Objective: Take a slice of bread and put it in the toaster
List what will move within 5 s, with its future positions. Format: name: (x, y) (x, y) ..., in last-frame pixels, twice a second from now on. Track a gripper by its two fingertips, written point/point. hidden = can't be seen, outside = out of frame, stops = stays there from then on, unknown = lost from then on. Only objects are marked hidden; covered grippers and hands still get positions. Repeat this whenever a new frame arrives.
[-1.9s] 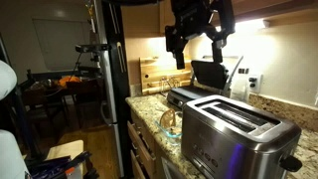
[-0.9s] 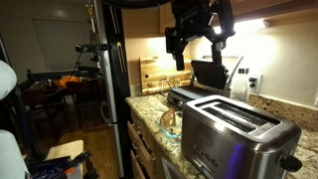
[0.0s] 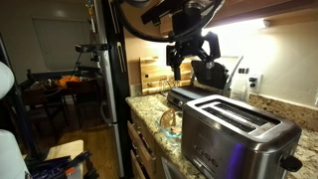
gripper: (206, 79)/(179, 81) (200, 86)/(177, 85) (198, 90)/(179, 89) (193, 95)/(177, 93) (189, 95)/(174, 93) (182, 97)/(168, 94) (173, 102)/(162, 98) (171, 105)/(161, 100) (169, 109)/(160, 103) (170, 111)/(161, 105) (171, 114)/(162, 108)

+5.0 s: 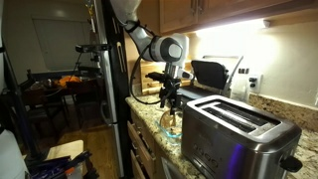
slice of bread: (168, 120) (168, 121) (169, 120) (170, 119) (175, 115) (181, 107) (185, 102) (186, 97) (189, 94) (192, 91) (197, 85)
gripper: (171, 114)/(162, 108) (171, 116)/(164, 111) (169, 115)/(166, 113) (171, 114)/(169, 113) (176, 111)/(175, 110) (182, 103)/(181, 102) (185, 97)/(183, 96) (186, 92)/(184, 92) (187, 88)/(185, 88) (189, 85)/(188, 84) (193, 84)/(192, 83)

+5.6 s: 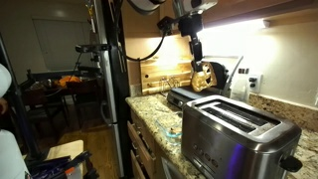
slice of bread: (204, 77) (205, 85) (205, 86) (206, 88) (208, 90) (209, 93) (210, 96) (213, 99) (215, 106) hidden hidden
gripper: (200, 71)/(199, 71) (202, 79)/(202, 78) (201, 80)/(201, 79) (201, 81)/(202, 80) (203, 80)/(205, 79) (203, 85)/(205, 84) (205, 88)/(206, 87) (207, 90)/(209, 89) (209, 97)/(211, 95) (208, 101)/(213, 97) (203, 102)/(215, 92)

